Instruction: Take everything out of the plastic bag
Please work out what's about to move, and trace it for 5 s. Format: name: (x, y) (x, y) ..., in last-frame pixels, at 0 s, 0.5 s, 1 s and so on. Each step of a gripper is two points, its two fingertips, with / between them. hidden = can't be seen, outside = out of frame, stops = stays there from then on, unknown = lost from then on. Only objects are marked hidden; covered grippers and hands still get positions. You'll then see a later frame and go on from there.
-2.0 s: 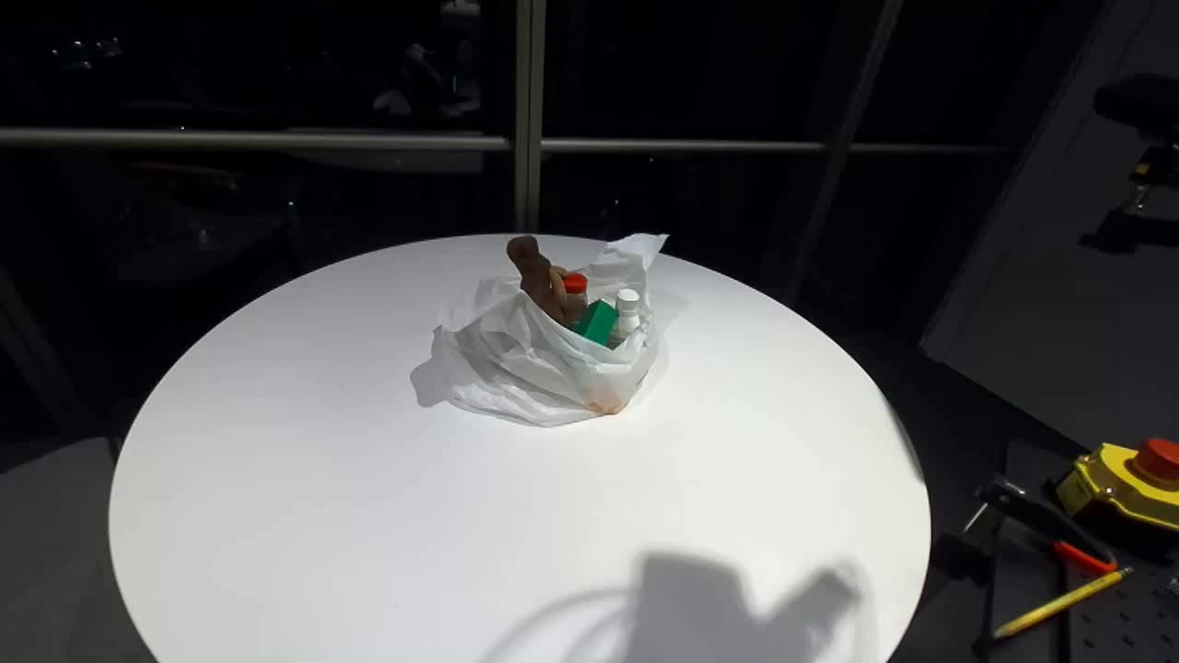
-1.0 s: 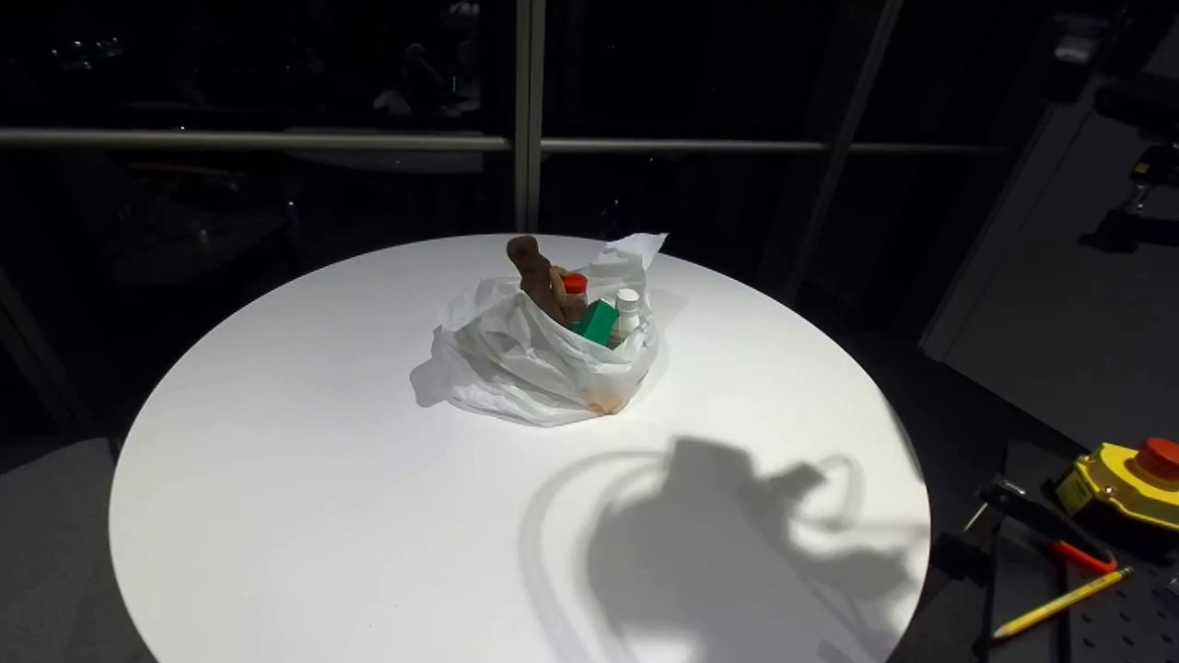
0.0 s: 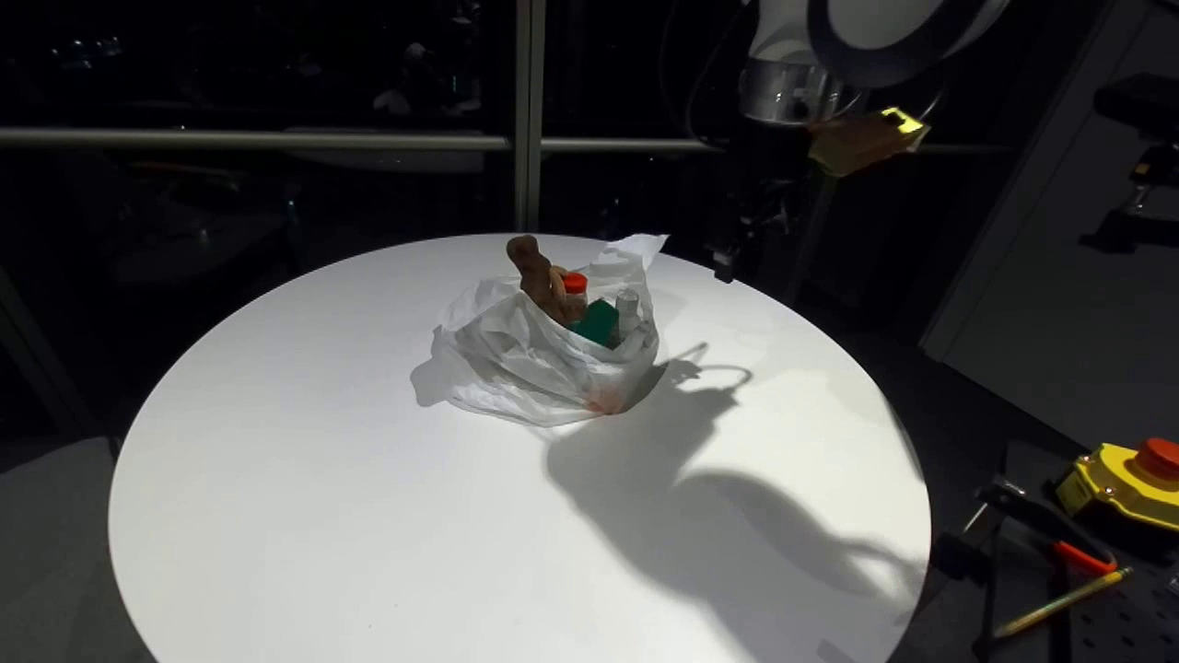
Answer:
gripper: (769, 255)/(727, 279) (687, 278)/(647, 299) (681, 275)/(640, 296) (682, 276)/(641, 297) (665, 277)/(624, 299) (640, 285)/(600, 308) (632, 282)/(593, 306) (644, 283)/(598, 300) (646, 298)/(588, 300) (640, 302)/(578, 290) (640, 306)/(580, 289)

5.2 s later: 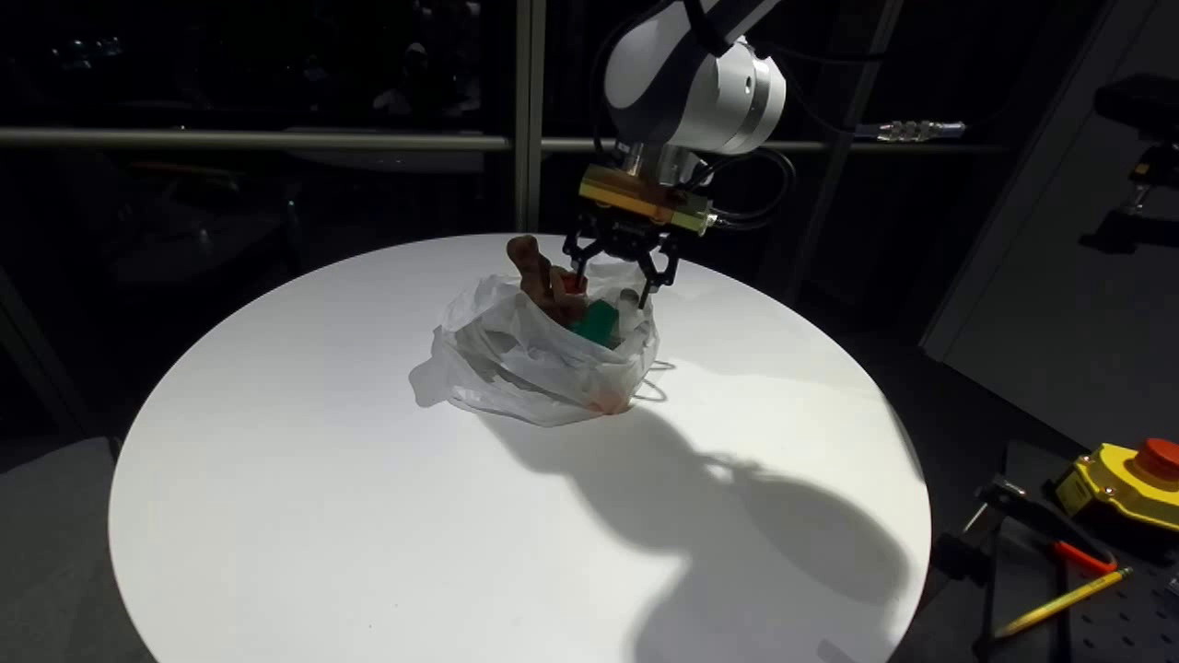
green box: (593, 333) (593, 333) (597, 333) (600, 333) (601, 333) (606, 333) (638, 303) (672, 270) (703, 247) (714, 290) (711, 325)
white bottle with red label: (625, 322) (625, 322) (627, 321) (630, 320) (631, 321) (635, 327) (644, 330) (652, 332) (660, 334) stops
gripper: (641, 306)/(582, 289) (637, 318)/(585, 302) (629, 309)/(597, 299) (646, 311)/(589, 296) (635, 322)/(576, 308) (623, 330)/(591, 323) (613, 320)/(598, 317) (651, 247)/(635, 247) (715, 211)/(699, 212) (722, 259)/(707, 260) (716, 301)/(701, 302)

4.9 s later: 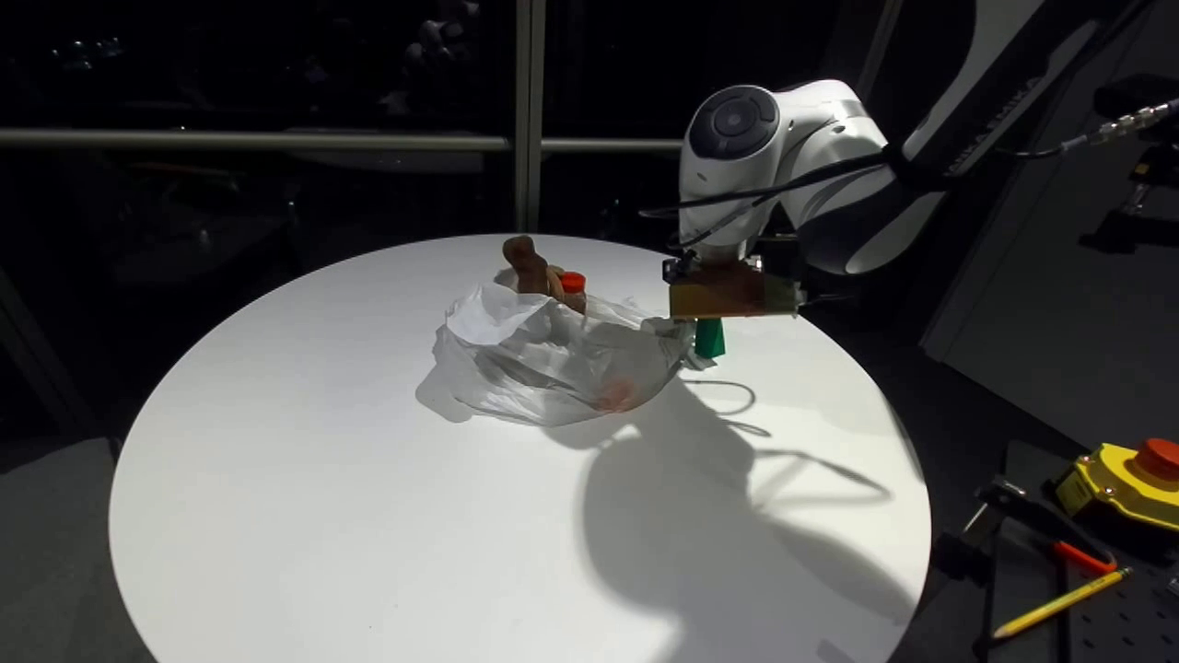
white bottle with red label: (667, 341) (667, 341) (667, 341) (670, 339) (670, 339) (670, 339) (670, 339) (669, 339) (663, 337) (656, 335) (654, 310)
gripper: (715, 295)/(700, 296) (723, 303)/(707, 304) (754, 307)/(708, 309) (775, 266)/(711, 271) (711, 264)/(645, 261) (671, 285)/(608, 275) (678, 305)/(618, 293) (683, 320)/(628, 304) (682, 328)/(631, 311) (668, 332)/(640, 322) (665, 318)/(646, 311)

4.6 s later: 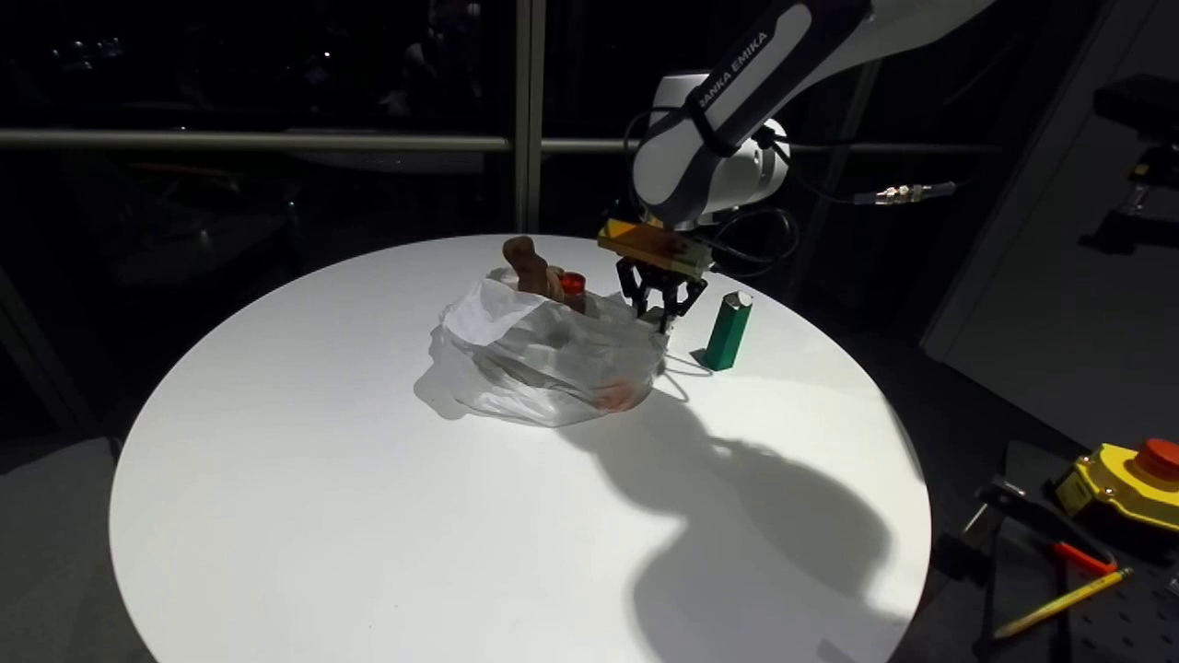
white bottle with red label: (652, 333) (654, 305) (662, 289) (707, 354) (753, 405) (781, 424) stops
brown plush animal: (542, 302) (542, 302) (542, 302) (542, 302) (542, 302) (542, 302) (542, 302) (542, 302) (542, 302) (541, 297) (529, 265)
gripper: (666, 331)/(643, 323) (663, 309)/(645, 303) (672, 283)/(649, 280) (716, 347)/(692, 351) (759, 392)/(734, 403) (732, 332)/(679, 354) (639, 236)/(584, 255) (560, 238)/(511, 263) (547, 248)/(503, 274) (545, 252)/(526, 264) (532, 231)/(526, 236)

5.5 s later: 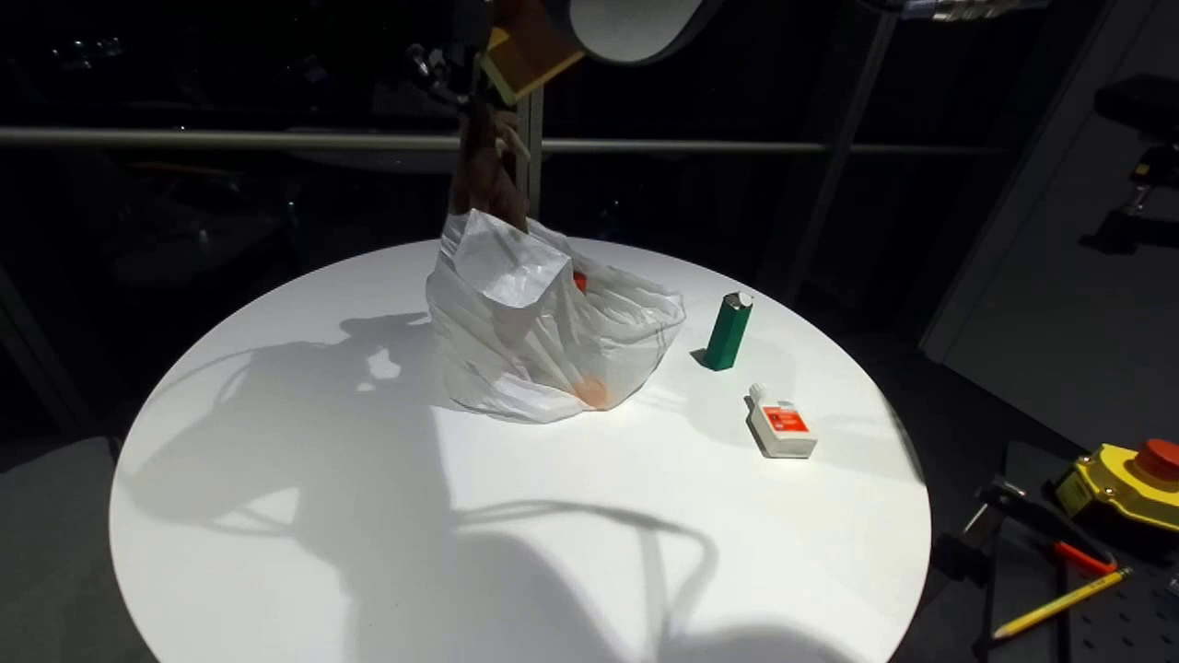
brown plush animal: (486, 177) (517, 118) (585, 189) (655, 268) (726, 348) (726, 399) (723, 444) (711, 442) stops
gripper: (473, 96)/(465, 101) outside (581, 57)/(573, 64) (667, 131)/(660, 138) (716, 246)/(712, 254) (730, 356)/(726, 364) (706, 315)/(688, 348) (665, 248)/(617, 281) (613, 283)/(551, 295) (602, 309)/(539, 313) (596, 307)/(536, 308)

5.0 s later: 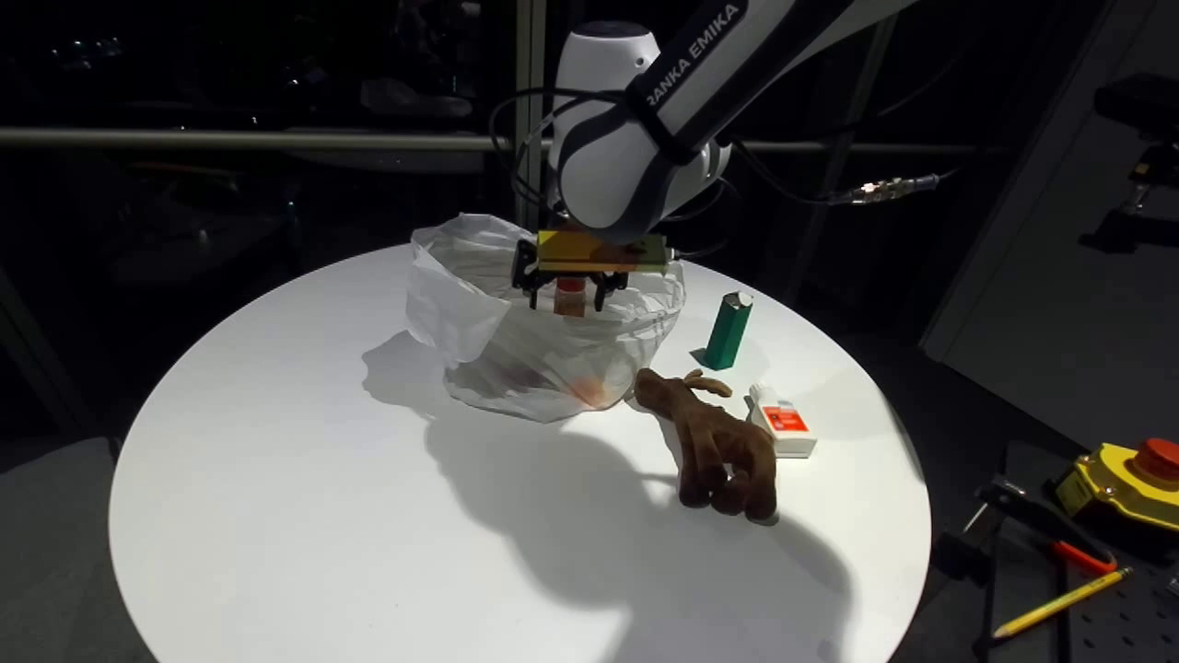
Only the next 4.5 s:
spice jar with red cap: (571, 308) (571, 308) (571, 308) (572, 294) (572, 280) (577, 285) (588, 330) (599, 374) (531, 419) (465, 456)
gripper: (596, 307)/(536, 308) (592, 298)/(534, 298) (588, 294)/(531, 295) (577, 296)/(544, 298) (575, 290)/(545, 291) (601, 245)/(569, 248) (655, 259)/(622, 270) (633, 332)/(602, 352) (539, 387)/(505, 413) (468, 424)/(431, 452)

